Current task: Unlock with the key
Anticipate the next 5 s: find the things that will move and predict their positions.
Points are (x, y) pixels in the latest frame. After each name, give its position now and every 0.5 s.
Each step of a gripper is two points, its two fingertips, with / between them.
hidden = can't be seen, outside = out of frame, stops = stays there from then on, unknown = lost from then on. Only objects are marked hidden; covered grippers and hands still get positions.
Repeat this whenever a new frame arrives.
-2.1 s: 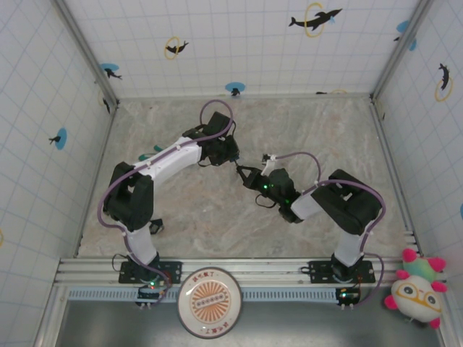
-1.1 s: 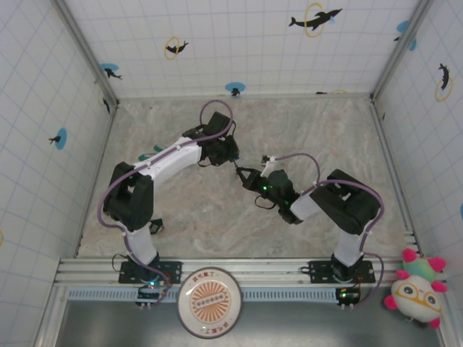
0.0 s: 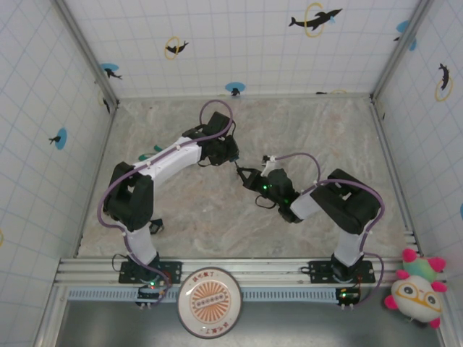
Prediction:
silver keys on ring: (237, 168) (237, 168) (237, 168) (237, 168) (237, 168) (237, 167) (238, 165) (238, 163) (237, 161) stops
robot's right gripper: (239, 169)/(239, 169) (239, 170)/(239, 170) (240, 168)/(240, 168) (240, 168)/(240, 169) (240, 169)/(240, 169) (240, 168)/(240, 168) (240, 164)/(241, 164) (240, 161)/(240, 162) (239, 158)/(239, 158) stops

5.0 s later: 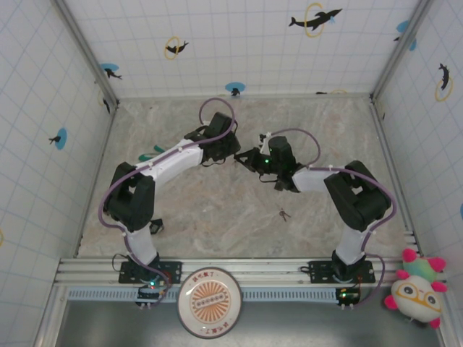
blue padlock: hidden hidden (240, 159) (240, 160) (239, 160) (238, 159) (236, 150) (232, 144) (231, 143) (232, 149) (232, 153)
silver keys on ring: (236, 159) (239, 162) (243, 167) (244, 167) (243, 168) (241, 167) (239, 159) (236, 154) (235, 153) (235, 160) (235, 163)
robot's left gripper: (230, 150)/(238, 146) (235, 155)/(242, 151) (238, 160)/(246, 156) (238, 160)/(245, 156) (238, 161)/(245, 157) (236, 160)/(244, 156) (233, 153)/(240, 148) (230, 147)/(236, 142) (228, 146)/(234, 141) (228, 154)/(234, 149) (229, 155)/(235, 150)
robot's right gripper: (237, 156)/(237, 156) (240, 160)/(243, 162) (243, 164)/(246, 166) (246, 165)/(249, 167) (244, 167)/(247, 168) (243, 164)/(243, 164) (241, 157)/(241, 157) (239, 151)/(239, 152) (238, 150)/(238, 151) (239, 161)/(244, 164) (237, 164)/(244, 165)

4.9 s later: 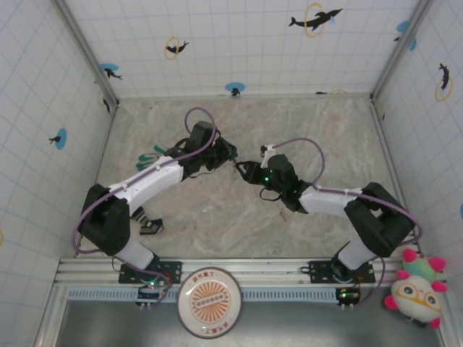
blue padlock: (232, 153) (232, 154) (233, 153) (233, 151) (235, 151) (238, 154) (235, 159) (233, 164) (235, 160) (238, 155) (226, 164)
silver keys on ring: (234, 163) (235, 163) (236, 161) (237, 159) (240, 160) (244, 163) (242, 167) (240, 171) (242, 167) (245, 163) (233, 170)
robot's left gripper: (229, 155)/(235, 150) (229, 156)/(235, 150) (230, 156)/(236, 150) (232, 154)/(238, 149) (230, 154)/(236, 149) (218, 145)/(226, 140) (219, 151)/(228, 147) (223, 156)/(231, 153) (224, 159)/(227, 158) (213, 160)/(221, 158) (211, 152)/(219, 149)
robot's right gripper: (237, 165)/(244, 166) (236, 158)/(245, 159) (233, 158)/(242, 159) (234, 154)/(240, 154) (234, 154)/(237, 154) (240, 158)/(242, 158) (237, 164)/(239, 164) (235, 168)/(237, 167) (239, 164)/(242, 163) (240, 157)/(243, 157) (225, 163)/(227, 163)

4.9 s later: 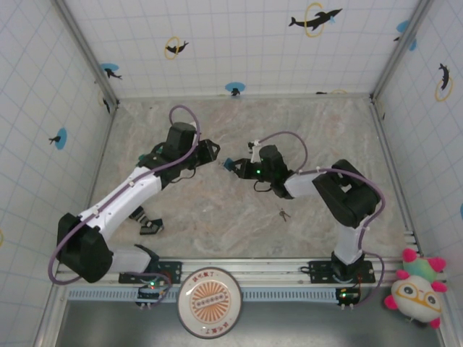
silver keys on ring: (284, 215) (284, 215) (284, 215) (284, 215) (284, 215) hidden hidden hidden (271, 183) (265, 166) (254, 161)
robot's left gripper: (211, 151)/(219, 148) (214, 154)/(222, 151) (215, 155)/(223, 151) (215, 157)/(223, 153) (226, 168)/(235, 164) (239, 177)/(247, 176) (240, 184)/(248, 183) (241, 185)/(249, 184) (239, 176)/(248, 175) (240, 152)/(247, 154) (253, 166)/(256, 173)
robot's right gripper: (230, 165)/(232, 165) (222, 165)/(224, 166) (228, 162)/(231, 163) (240, 163)/(244, 165) (267, 165)/(274, 166) (283, 197)/(291, 198) (280, 210)/(288, 210) (281, 207)/(282, 208) (276, 188)/(276, 188) (267, 161)/(267, 161) (254, 156)/(254, 156)

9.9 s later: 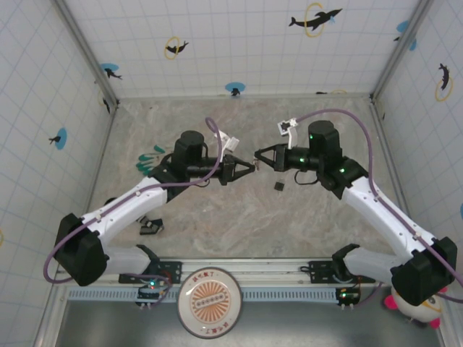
silver keys on ring: (256, 162) (257, 170) (257, 175) (256, 176) (259, 170) (267, 154) (265, 150) (262, 148) (258, 148) (258, 150) (262, 157)
robot's left gripper: (254, 169)/(254, 169) (252, 177)/(252, 177) (255, 180)/(255, 180) (255, 179)/(255, 179) (251, 175)/(253, 177) (239, 158)/(244, 160) (247, 146)/(251, 148) (252, 149)/(255, 151) (254, 150)/(255, 151) stops
robot's right gripper: (256, 154)/(257, 154) (263, 163)/(267, 163) (255, 168)/(259, 167) (255, 172)/(256, 171) (259, 170)/(259, 170) (271, 148)/(271, 148) (274, 142)/(275, 142) (266, 142)/(267, 142) (264, 141)/(264, 141) (260, 141)/(260, 142) (277, 143)/(281, 145)

